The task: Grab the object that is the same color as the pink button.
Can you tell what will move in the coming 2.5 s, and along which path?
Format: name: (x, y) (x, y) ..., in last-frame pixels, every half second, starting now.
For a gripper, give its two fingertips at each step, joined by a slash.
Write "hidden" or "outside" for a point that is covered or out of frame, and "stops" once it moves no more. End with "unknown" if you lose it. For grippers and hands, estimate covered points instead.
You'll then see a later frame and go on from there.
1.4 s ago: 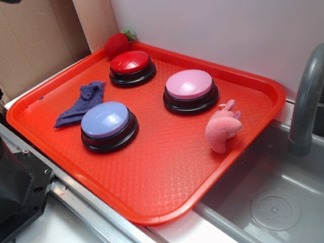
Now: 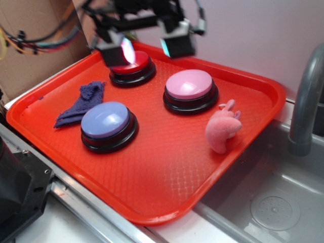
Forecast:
pink plush toy: (223, 128) (219, 131) (202, 121) (169, 91) (136, 60) (109, 36)
robot's right gripper: (131, 67)/(180, 58) (183, 116)/(230, 108) (206, 141)/(251, 134) (210, 139)/(244, 133) (171, 85)/(201, 86) (91, 39)/(118, 40)

